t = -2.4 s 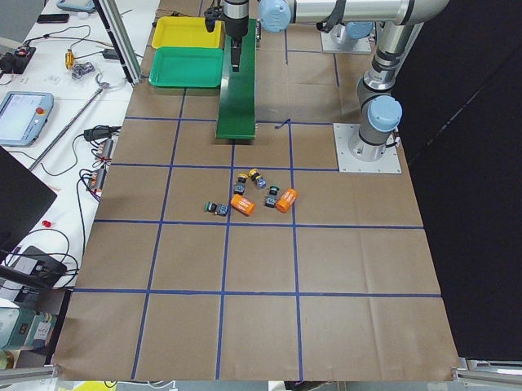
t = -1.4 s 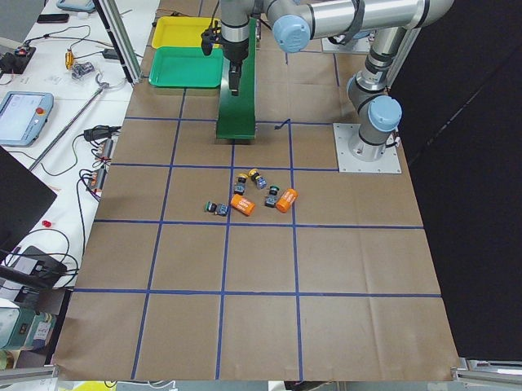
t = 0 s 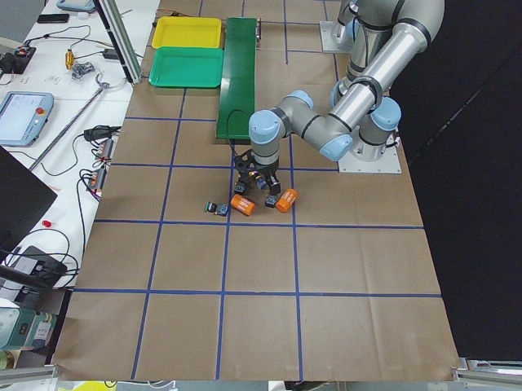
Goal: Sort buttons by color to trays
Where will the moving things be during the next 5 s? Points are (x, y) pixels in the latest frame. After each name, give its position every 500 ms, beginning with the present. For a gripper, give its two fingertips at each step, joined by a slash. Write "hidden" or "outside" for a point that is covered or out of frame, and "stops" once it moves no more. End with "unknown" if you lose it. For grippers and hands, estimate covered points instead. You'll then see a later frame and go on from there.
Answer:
orange cylinder: (286, 200) (288, 201) (290, 203) (289, 204) (278, 200) (265, 182) (252, 151) (239, 120) (233, 100) (237, 97) (240, 92)
robot's left gripper: (273, 193)/(264, 173) (286, 203)/(273, 186) (299, 210)/(284, 195) (295, 211)/(285, 201) (288, 211)/(280, 202) (254, 184)/(247, 174) (234, 137)/(224, 131) (232, 108)/(222, 105) (241, 106)/(231, 103) (244, 108)/(231, 105) (239, 123)/(221, 113)

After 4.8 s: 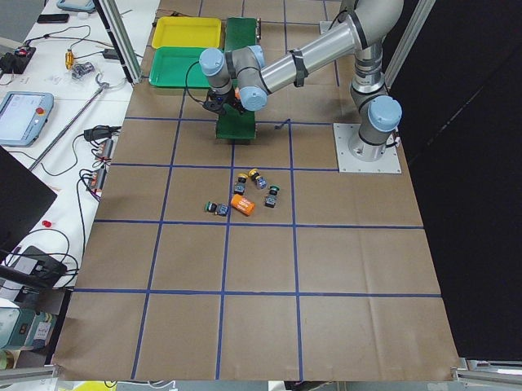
orange cylinder: (240, 95) (240, 87) (240, 79) (240, 71) (240, 64) (241, 57) (242, 50) (242, 42) (242, 36) (242, 31) (243, 25)
orange cylinder: (242, 204) (242, 204) (242, 204) (242, 204) (242, 209) (235, 184) (227, 154) (219, 124) (226, 111) (237, 104) hidden
robot's left gripper: (241, 114)/(223, 108) (236, 144)/(222, 130) (232, 179)/(231, 159) (231, 212)/(242, 192) (235, 218)/(247, 200) (235, 213)/(242, 203) (217, 176)/(225, 168) (209, 128)/(220, 124) (221, 108)/(232, 107) (232, 108)/(243, 106) (229, 108)/(245, 106)
robot's right gripper: outside (261, 4)/(242, 6) (257, 10)/(238, 12) stops

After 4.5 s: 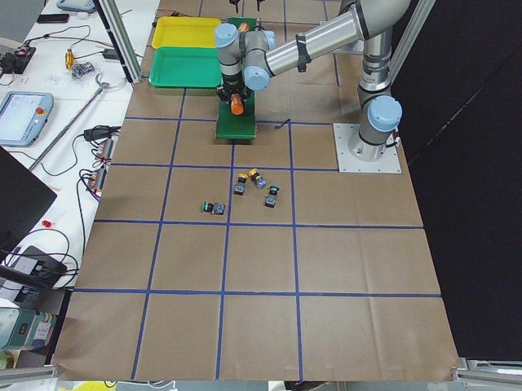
orange cylinder: (242, 31) (243, 25) (243, 19) (243, 14) (252, 12) stops
orange cylinder: (237, 104) hidden hidden hidden hidden hidden (239, 64) (239, 58) (240, 51) (241, 45) (241, 38)
green push button: (272, 196) (272, 196) (272, 196) (272, 196) (272, 196) (272, 196) (272, 196) (266, 192) (258, 187) (251, 181) (238, 144)
robot's left gripper: (232, 108)/(243, 106) (230, 108)/(245, 106) (222, 108)/(243, 105) (224, 119)/(246, 114) (232, 147)/(255, 141) (248, 176)/(271, 169) (254, 190)/(277, 189) (260, 201)/(281, 201) (263, 202)/(274, 202) (245, 184)/(256, 183) (225, 145)/(236, 143)

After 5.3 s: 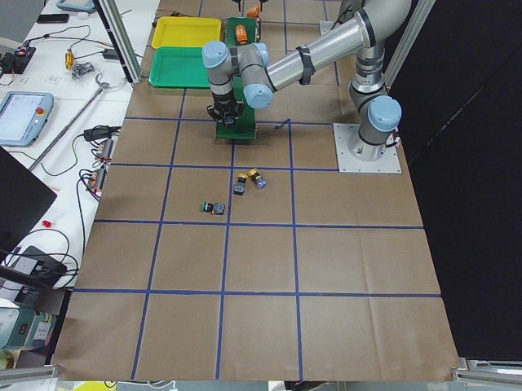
orange cylinder: (241, 34) (242, 28) (242, 22) (242, 18) hidden hidden hidden hidden hidden (234, 12) (234, 12)
green push button: (228, 119) hidden hidden hidden hidden hidden (236, 77) (236, 70) hidden hidden (196, 55)
yellow push button: (240, 184) (240, 184) (240, 184) (240, 184) (240, 184) (240, 184) (239, 184) (237, 184) (234, 161) (232, 131) (232, 119)
robot's left gripper: (225, 125)/(235, 124) (230, 119)/(240, 117) (218, 130)/(239, 126) (223, 162)/(246, 161) (231, 179)/(253, 178) (230, 182)/(252, 184) (232, 185)/(250, 187) (235, 185)/(245, 186) (229, 166)/(239, 167) (226, 135)/(236, 134) (230, 122)/(240, 121)
robot's right gripper: (260, 14)/(241, 14) (260, 14)/(241, 14) (260, 16)/(241, 16) (259, 22)/(239, 21) (247, 50)/(227, 48) (239, 74)/(220, 72) (242, 79)/(223, 77) (246, 71)/(227, 70) (242, 67)/(233, 66) (230, 56)/(221, 55) (203, 58)/(195, 56)

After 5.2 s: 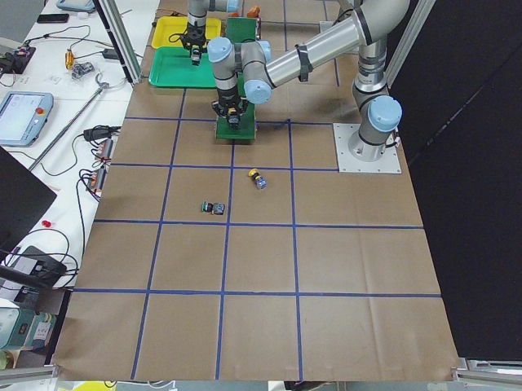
green push button: (196, 55) (195, 60) (195, 64) stops
yellow push button: (233, 117) (234, 109) (235, 101) (236, 94) (236, 86) (237, 79) (236, 71) (229, 58) (216, 40) (201, 27) (199, 33)
yellow push button with blue base: (257, 178) (257, 178) (257, 178) (257, 179) (258, 180) (262, 179) (263, 178) (254, 169) (240, 146) (229, 118) (234, 112)
robot's left gripper: (229, 122)/(239, 120) (222, 128)/(243, 124) (237, 153)/(258, 144) (240, 181)/(261, 172) (246, 189)/(264, 182) (251, 186)/(269, 179) (255, 186)/(271, 179) (255, 183)/(264, 179) (233, 149)/(243, 148) (226, 117)/(236, 117) (231, 117)/(241, 116)
robot's right gripper: (200, 61)/(192, 59) (205, 57)/(186, 53) (222, 36)/(203, 34) (240, 41)/(221, 39) (244, 68)/(224, 64) (245, 79)/(226, 76) (243, 75)/(227, 74) (234, 66)/(228, 65) (220, 43)/(214, 42) (201, 27)/(194, 26) (203, 28)/(191, 26)

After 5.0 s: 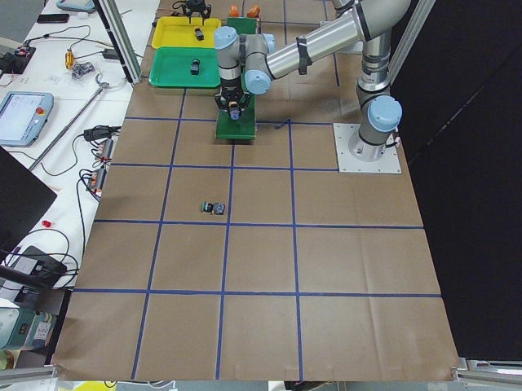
yellow push button with blue base: (234, 112) (236, 105) (237, 97) (237, 89) (237, 82) (238, 75) (239, 70) hidden hidden (191, 32) (181, 38)
green push button: (213, 208) (213, 208) (213, 208) (213, 208) (213, 208) (214, 205) (215, 195) (217, 146) (224, 110) (236, 100) (241, 102)
robot's left gripper: (231, 117)/(241, 116) (221, 122)/(243, 120) (218, 161)/(240, 153) (219, 206)/(234, 190) (215, 213)/(226, 195) (214, 215)/(223, 199) (214, 203)/(219, 195) (209, 153)/(217, 148) (218, 109)/(228, 108) (235, 104)/(244, 104) (237, 106)/(247, 105)
robot's right gripper: (203, 28)/(191, 26) (210, 27)/(193, 24) (228, 41)/(209, 37) (239, 55)/(219, 52) (247, 70)/(227, 69) (248, 77)/(229, 76) (244, 73)/(226, 72) (234, 64)/(225, 63) (215, 41)/(207, 40) (192, 35)/(184, 34) (189, 36)/(177, 35)

